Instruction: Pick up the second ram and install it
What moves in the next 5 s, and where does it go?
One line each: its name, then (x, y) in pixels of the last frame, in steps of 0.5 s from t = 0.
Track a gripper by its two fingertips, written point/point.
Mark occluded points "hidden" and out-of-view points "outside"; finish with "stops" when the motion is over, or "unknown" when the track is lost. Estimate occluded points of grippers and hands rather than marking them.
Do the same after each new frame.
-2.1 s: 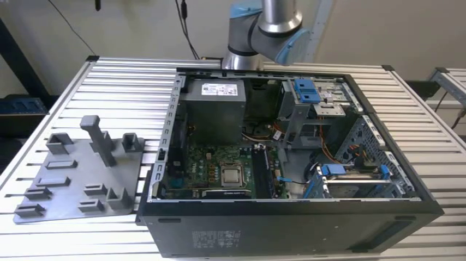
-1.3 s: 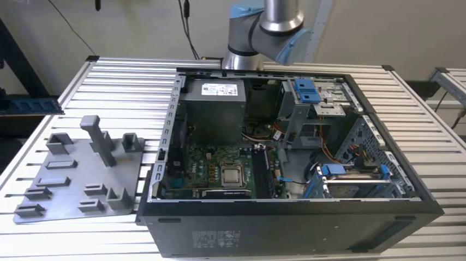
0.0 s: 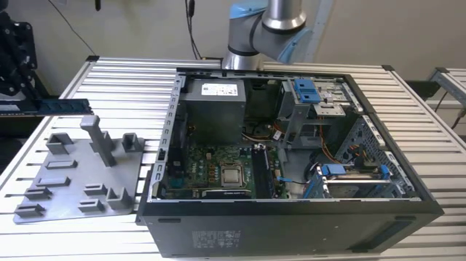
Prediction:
RAM stick with white label: (37, 107) (49, 107) (60, 107) (69, 107) (78, 107) (86, 107) (95, 107) (105, 107) (117, 108) (128, 108) (140, 108)
gripper: (32, 109)/(30, 111) (44, 109)/(42, 111) (55, 109)/(54, 111) (65, 109)/(64, 111) (74, 109)/(73, 111) (81, 109)/(80, 111) (89, 109)/(89, 111) (99, 109)/(98, 111) (110, 109)/(109, 111) (121, 109)/(120, 111) (135, 109)/(135, 111)

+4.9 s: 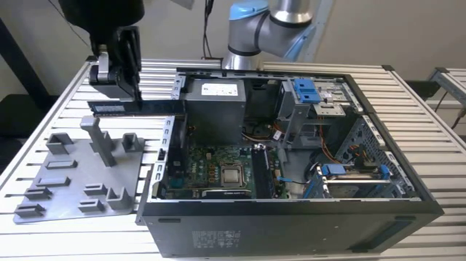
RAM stick with white label: (138, 108) (151, 108) (166, 108) (180, 108) (193, 108) (205, 108) (217, 109) (231, 109) (244, 109) (255, 109) (266, 109)
gripper: (133, 109)/(132, 111) (146, 109)/(146, 111) (160, 109)/(160, 111) (174, 109)/(174, 111) (187, 109)/(187, 111) (199, 109)/(199, 111) (211, 109)/(211, 111) (223, 109)/(224, 111) (239, 109)/(239, 111) (253, 109)/(253, 111) (267, 109)/(267, 111)

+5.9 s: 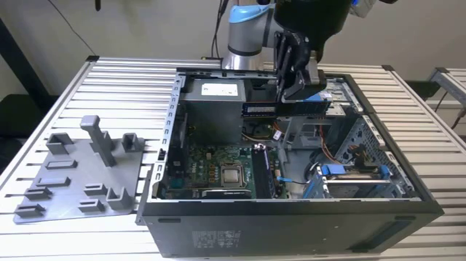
RAM stick with white label: (286, 109) (286, 107) (286, 104) (286, 102) (285, 100) (285, 98) (284, 97) (282, 93) (281, 89) (280, 86) (280, 85)
gripper: (280, 108)/(281, 110) (279, 105)/(280, 106) (279, 102)/(280, 104) (280, 101)/(281, 102) (280, 99)/(281, 101) (280, 97)/(280, 99) (279, 97)/(280, 99) (278, 93)/(278, 94) (276, 88)/(277, 90) (276, 85)/(276, 87) (275, 84)/(276, 85)

